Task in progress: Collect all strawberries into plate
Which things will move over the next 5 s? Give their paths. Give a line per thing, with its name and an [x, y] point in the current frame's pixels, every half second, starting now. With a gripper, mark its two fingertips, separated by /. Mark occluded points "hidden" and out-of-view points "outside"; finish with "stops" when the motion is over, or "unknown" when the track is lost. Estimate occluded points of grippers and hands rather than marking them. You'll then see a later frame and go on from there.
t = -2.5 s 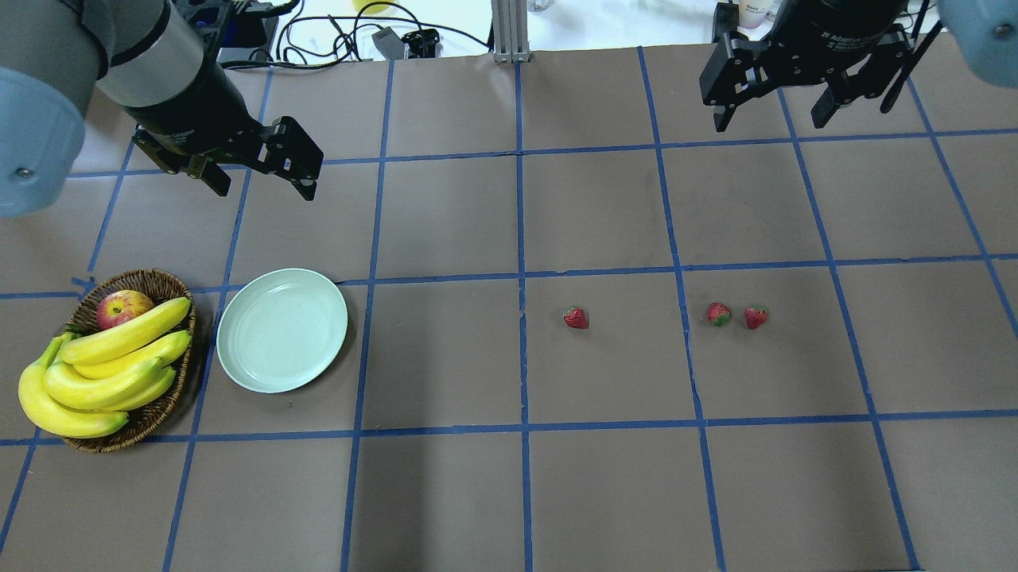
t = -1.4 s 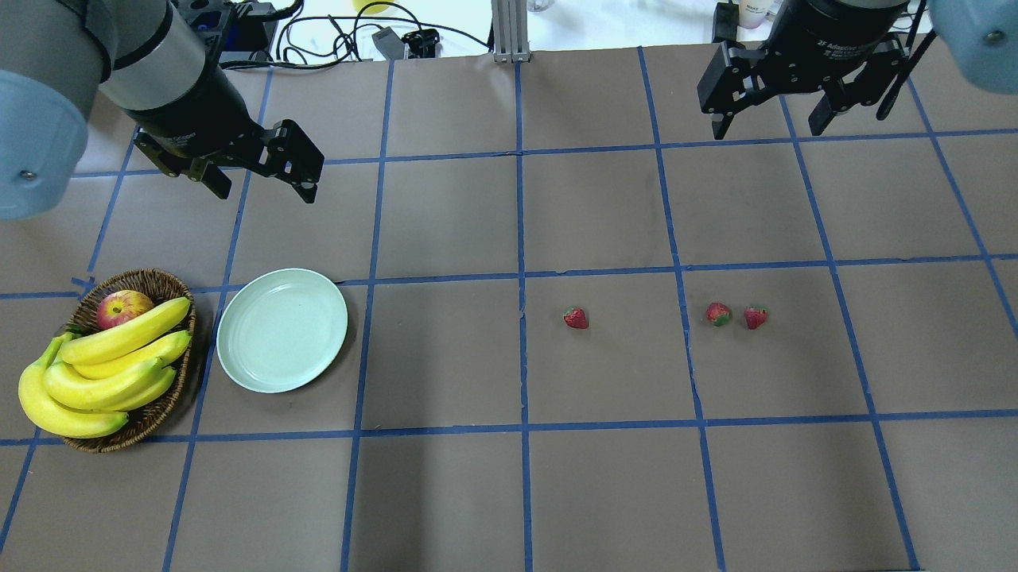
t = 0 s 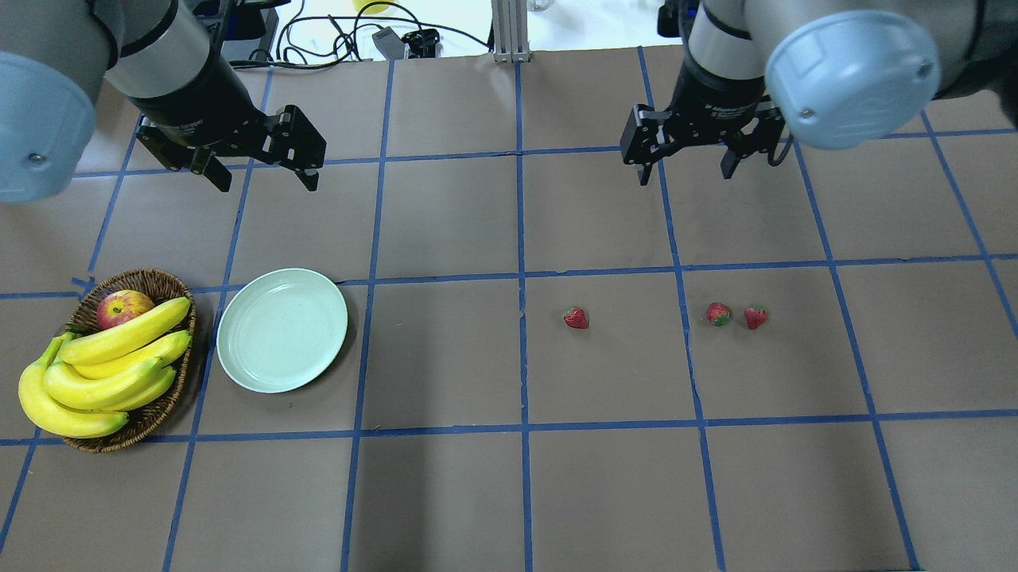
red strawberry: [576, 319] [576, 319] [576, 319] [576, 319] [569, 317] [530, 305] [502, 323] [473, 341] [466, 346] stops
robot's left gripper: [234, 187]/[313, 185] [233, 190]/[312, 188] [232, 192]/[310, 190] [231, 192]/[310, 190] [230, 191]/[309, 189] [230, 192]/[309, 190] [231, 192]/[309, 190] [231, 193]/[309, 191] [231, 194]/[310, 192] [250, 214]/[327, 209] [336, 256]/[405, 238]
robot's right gripper: [644, 181]/[720, 176] [581, 272]/[645, 270] [555, 313]/[612, 314] [554, 325]/[594, 325] [564, 320]/[582, 320] [514, 308]/[532, 311] [456, 336]/[475, 340] [445, 339]/[477, 346] [474, 290]/[534, 302] [596, 269]/[660, 271] [674, 292]/[733, 288]

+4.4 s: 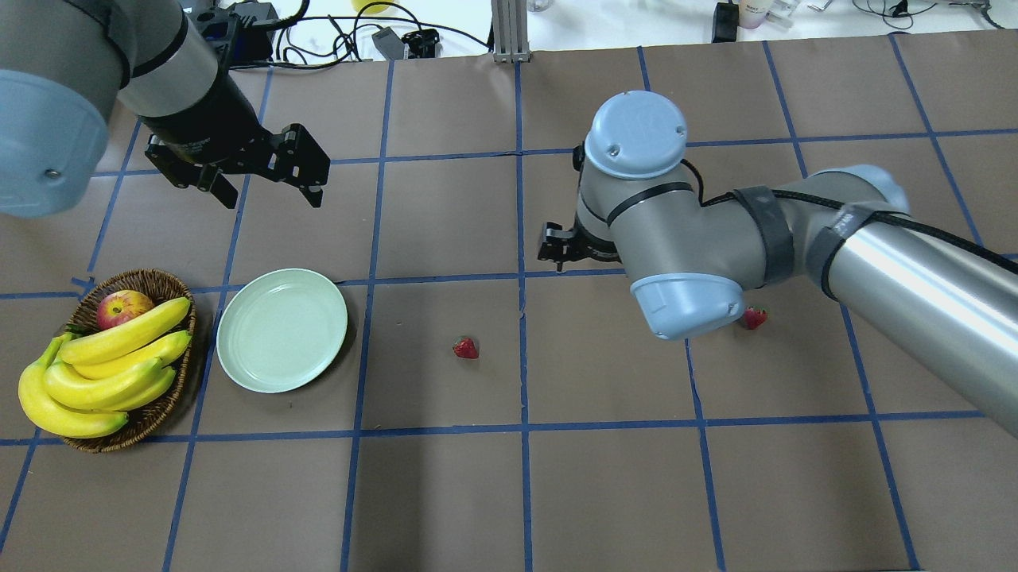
red strawberry: [466, 346] [466, 346] [466, 346] [466, 346] [466, 346] [465, 346] [452, 331] [431, 304] [368, 271] hidden hidden
red strawberry with green top: hidden [719, 315] [719, 315] [719, 315] [718, 315] [716, 316] [695, 310] [660, 299] [594, 296] [508, 317] [472, 326]
robot's left gripper: [241, 204]/[318, 201] [306, 241]/[378, 228] [403, 308]/[461, 281] [429, 334]/[480, 302] [438, 353]/[484, 320] [441, 359]/[483, 328] [468, 360]/[493, 341] [469, 341]/[486, 331] [363, 278]/[381, 272] [250, 278]/[268, 275] [240, 297]/[257, 296]
robot's right gripper: [563, 265]/[627, 271] [658, 286]/[719, 282] [678, 306]/[732, 303] [680, 311]/[729, 307] [692, 319]/[730, 315] [701, 324]/[722, 321] [700, 308]/[721, 306] [668, 295]/[690, 294] [582, 299]/[604, 302] [490, 319]/[510, 322] [458, 328]/[478, 332]

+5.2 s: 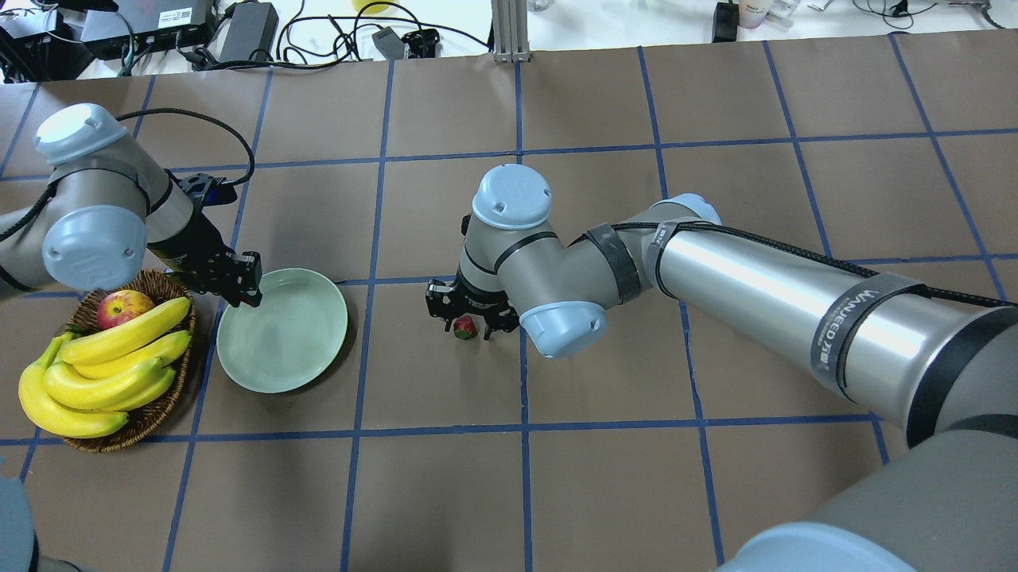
red strawberry with green top: [464, 327] [468, 329] [468, 329] [468, 329] [468, 329] [468, 329] [469, 327] [421, 298] [374, 268] [327, 256] [282, 294]
red strawberry: hidden [756, 316] [756, 316] [756, 316] [756, 316] [756, 316] [756, 318] [713, 303] [670, 287] [608, 280] [491, 293]
robot's left gripper: [243, 304]/[259, 302] [237, 307]/[266, 305] [273, 294]/[329, 285] [355, 304]/[413, 298] [409, 315]/[464, 310] [440, 336]/[488, 328] [460, 338]/[487, 331] [463, 315]/[482, 309] [398, 260]/[418, 257] [326, 269]/[345, 268] [285, 306]/[303, 306]
robot's right gripper: [454, 326]/[481, 332] [463, 295]/[521, 305] [578, 258]/[640, 261] [669, 270]/[731, 264] [719, 294]/[776, 285] [722, 317]/[773, 307] [732, 321]/[767, 314] [743, 314]/[763, 310] [712, 293]/[733, 291] [592, 273]/[614, 274] [478, 288]/[498, 292]

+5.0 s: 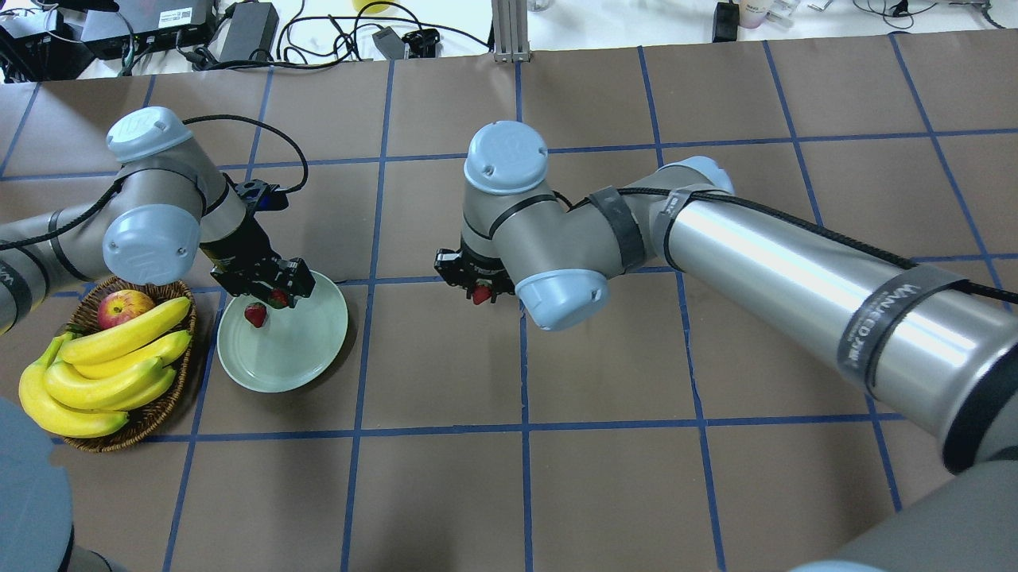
red strawberry: [480, 294] [467, 323] [472, 334] [472, 334] hidden hidden hidden [472, 334] [472, 332] [461, 313] [410, 250]
robot's left gripper: [283, 308]/[301, 308] [260, 316]/[299, 316] [242, 289]/[294, 290] [265, 280]/[320, 280] [373, 291]/[429, 303] [436, 327]/[486, 347] [448, 335]/[495, 356] [454, 324]/[499, 344] [463, 330]/[488, 342] [465, 319]/[482, 327] [412, 246]/[430, 251]
robot's right gripper: [472, 292]/[493, 295] [455, 321]/[475, 323] [447, 324]/[492, 327] [504, 266]/[558, 268] [615, 205]/[688, 210] [659, 181]/[740, 188] [663, 143]/[746, 151] [665, 133]/[752, 142] [667, 145]/[755, 148] stops

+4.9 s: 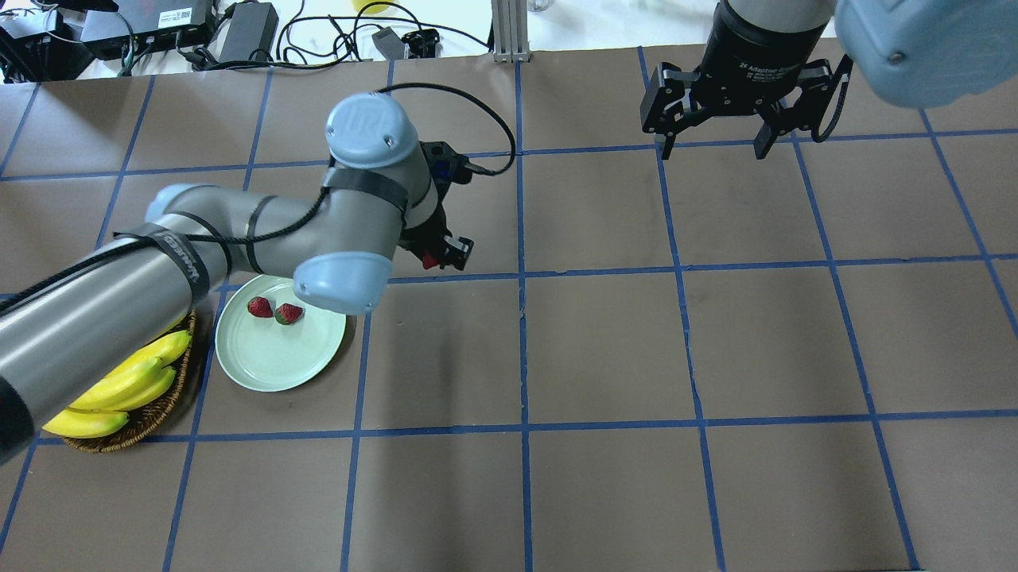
red strawberry: [431, 259] [322, 228] [282, 271] [300, 302] [321, 321] [317, 343] stops
robot's left gripper: [430, 262]/[447, 268] [315, 226]/[334, 228] [280, 285]/[298, 285] [292, 304]/[311, 304] [278, 311]/[323, 309] [251, 294]/[310, 291] [200, 253]/[273, 248] [227, 218]/[309, 218] [249, 207]/[331, 207] stops

